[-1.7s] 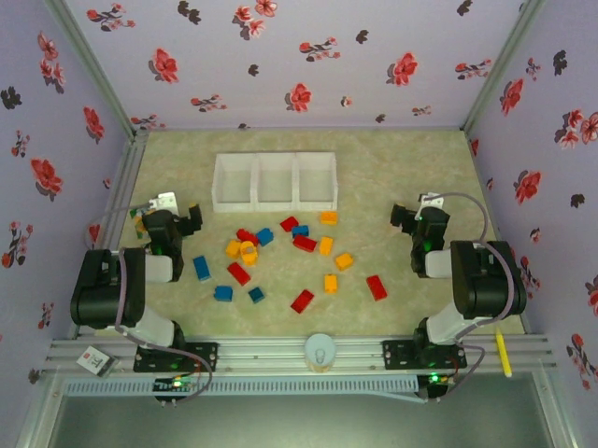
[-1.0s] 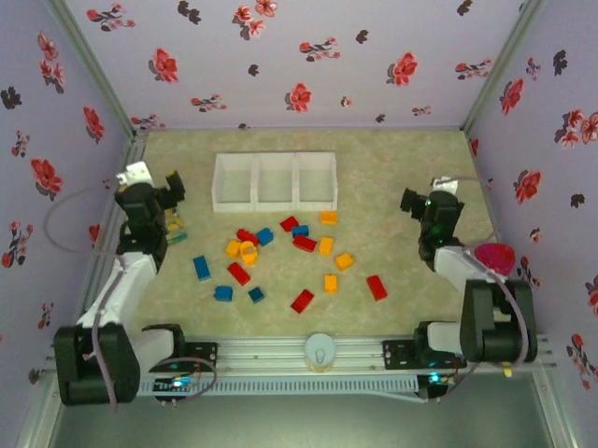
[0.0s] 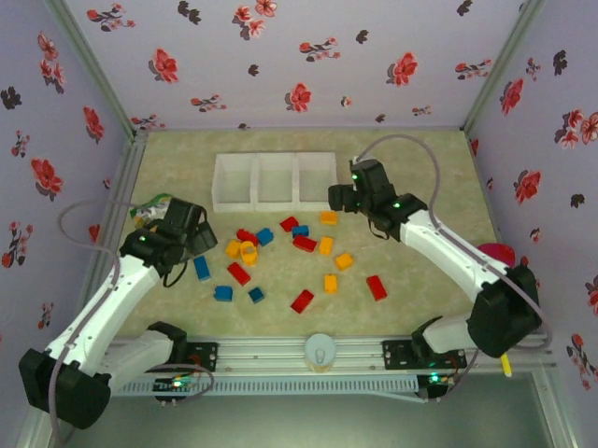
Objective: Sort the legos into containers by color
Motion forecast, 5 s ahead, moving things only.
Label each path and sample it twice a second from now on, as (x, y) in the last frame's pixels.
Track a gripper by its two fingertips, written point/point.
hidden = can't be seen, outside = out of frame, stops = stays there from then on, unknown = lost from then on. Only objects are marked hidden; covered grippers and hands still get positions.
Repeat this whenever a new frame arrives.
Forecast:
long blue lego brick: (202, 268) (202, 268) (202, 268) (203, 259) (205, 237) (210, 212) (230, 176) (237, 188) stops
robot's left gripper: (171, 250)/(204, 235) (183, 267)/(207, 257) (190, 270)/(208, 262) (194, 273)/(208, 267) (198, 265)/(207, 262) (203, 208)/(212, 205) (224, 176)/(233, 176) (224, 169)/(241, 169) (205, 174)/(228, 173) (207, 205)/(233, 203) (207, 205)/(234, 202)
robot's right gripper: (338, 192)/(367, 190) (331, 201)/(360, 198) (332, 206)/(361, 203) (334, 208)/(363, 204) (337, 204)/(367, 201) (339, 211)/(369, 208) (330, 223)/(357, 220) (323, 231)/(350, 225) (320, 231)/(346, 225) (320, 232)/(342, 231) (319, 235)/(338, 235)

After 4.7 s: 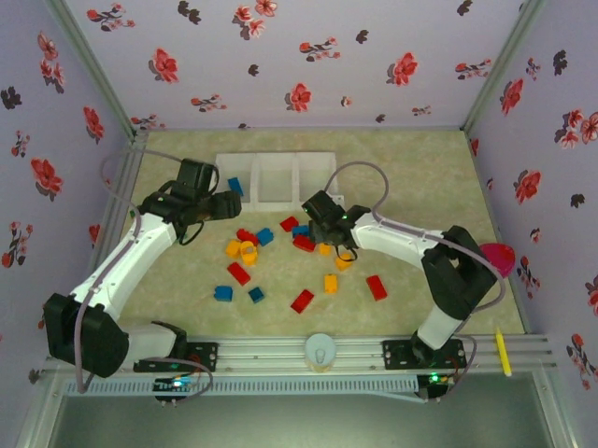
yellow lego brick: (326, 245) (326, 245) (326, 245) hidden hidden hidden (268, 190) stops
robot's left gripper: (207, 205)/(234, 202) (207, 205)/(234, 202) (207, 206)/(234, 203) (208, 207)/(234, 204) (209, 207)/(235, 204) (209, 214)/(235, 210) (209, 225)/(235, 222) (211, 236)/(236, 233) (222, 268)/(246, 265) (230, 278)/(251, 275) (231, 280)/(245, 278)
robot's right gripper: (318, 232)/(340, 232) (320, 238)/(338, 238) (322, 240)/(337, 240) (325, 241)/(335, 241) (313, 211)/(323, 210) (276, 182)/(285, 180) (270, 174)/(286, 170) (283, 183)/(301, 177) (299, 199)/(317, 193) (299, 201)/(319, 195) (302, 206)/(323, 200)

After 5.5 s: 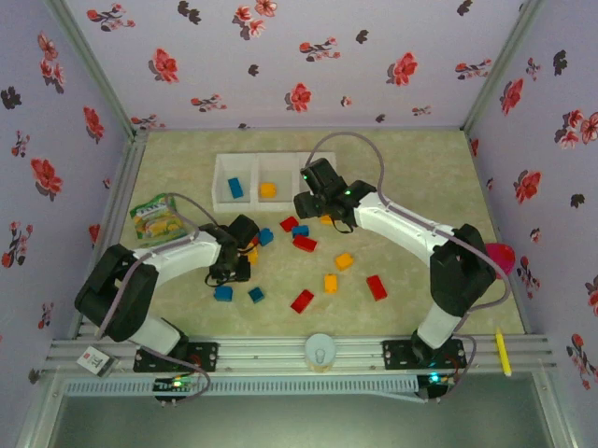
long red lego brick: hidden hidden hidden (298, 170) (306, 177) (314, 185) (317, 188) (317, 188) (317, 188) hidden hidden
robot's left gripper: (231, 278)/(241, 277) (230, 261)/(240, 260) (257, 209)/(267, 210) (297, 172)/(306, 173) (309, 175)/(318, 177) (302, 171)/(320, 174) (259, 190)/(281, 194) (237, 220)/(260, 222) (234, 222)/(257, 223) stops
robot's right gripper: (303, 204)/(323, 198) (305, 201)/(326, 195) (339, 201)/(361, 201) (351, 218)/(372, 219) (351, 220)/(373, 221) (350, 222)/(371, 224) (332, 229)/(353, 229) (323, 230)/(345, 228) (321, 218)/(343, 218) (321, 216)/(340, 216) (321, 217)/(338, 218)

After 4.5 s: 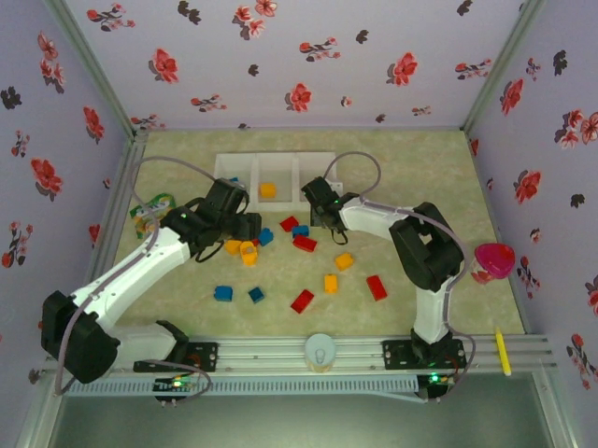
robot's left gripper: (231, 222)/(254, 223) (230, 222)/(254, 223) (229, 222)/(253, 223) (227, 219)/(251, 219) (221, 230)/(245, 229) (219, 238)/(243, 235) (218, 273)/(244, 269) (210, 297)/(237, 292) (212, 292)/(236, 287) (220, 292)/(233, 290) (223, 252)/(237, 249)
robot's right gripper: (321, 215)/(340, 216) (321, 217)/(338, 218) (321, 216)/(335, 215) (304, 196)/(319, 194) (277, 177)/(291, 173) (272, 174)/(291, 169) (291, 180)/(312, 176) (305, 201)/(330, 197) (310, 202)/(336, 199) (311, 200)/(338, 197) (316, 199)/(343, 196)

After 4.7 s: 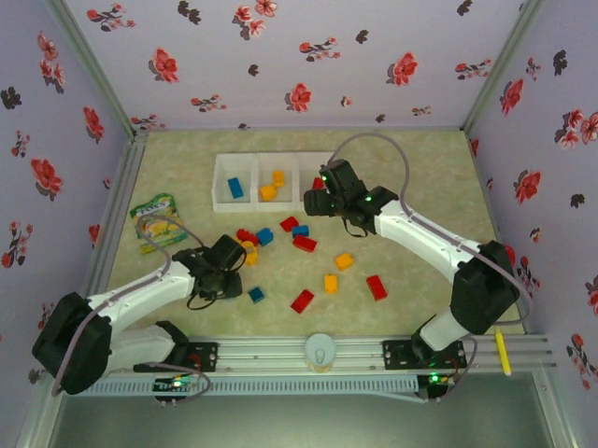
short blue lego brick: (224, 291) hidden hidden hidden (244, 176) stops
robot's left gripper: (220, 290)/(234, 288) (219, 219)/(233, 215) (224, 167)/(237, 165) (228, 166)/(247, 164) (221, 173)/(242, 171) (221, 228)/(244, 227) (223, 244)/(246, 244) (230, 242)/(253, 242) (233, 241)/(256, 242) (233, 232)/(256, 235) (227, 235)/(251, 236)
robot's right gripper: (312, 200)/(338, 197) (319, 203)/(345, 200) (313, 218)/(339, 214) (307, 227)/(332, 222) (306, 237)/(330, 227) (300, 248)/(322, 236) (294, 249)/(315, 238) (297, 244)/(312, 236) (302, 246)/(311, 242) (305, 212)/(314, 209) (309, 160)/(318, 158)

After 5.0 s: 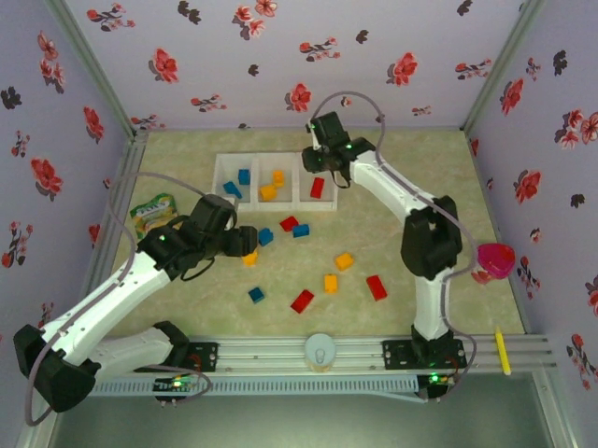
robot's left gripper: (227, 235)/(252, 236) (225, 238)/(252, 239) (226, 244)/(255, 243) (234, 250)/(260, 248) (238, 253)/(260, 252) (241, 254)/(254, 253) (235, 240)/(249, 239) (243, 199)/(258, 199) (259, 166)/(273, 167) (257, 160)/(278, 161) (233, 171)/(258, 171)
robot's right gripper: (309, 160)/(318, 158) (300, 166)/(319, 163) (312, 174)/(333, 170) (322, 192)/(345, 188) (327, 198)/(349, 194) (327, 201)/(349, 196) (328, 206)/(350, 202) (333, 214)/(354, 210) (333, 231)/(354, 228) (325, 233)/(346, 229) (305, 234)/(330, 229)

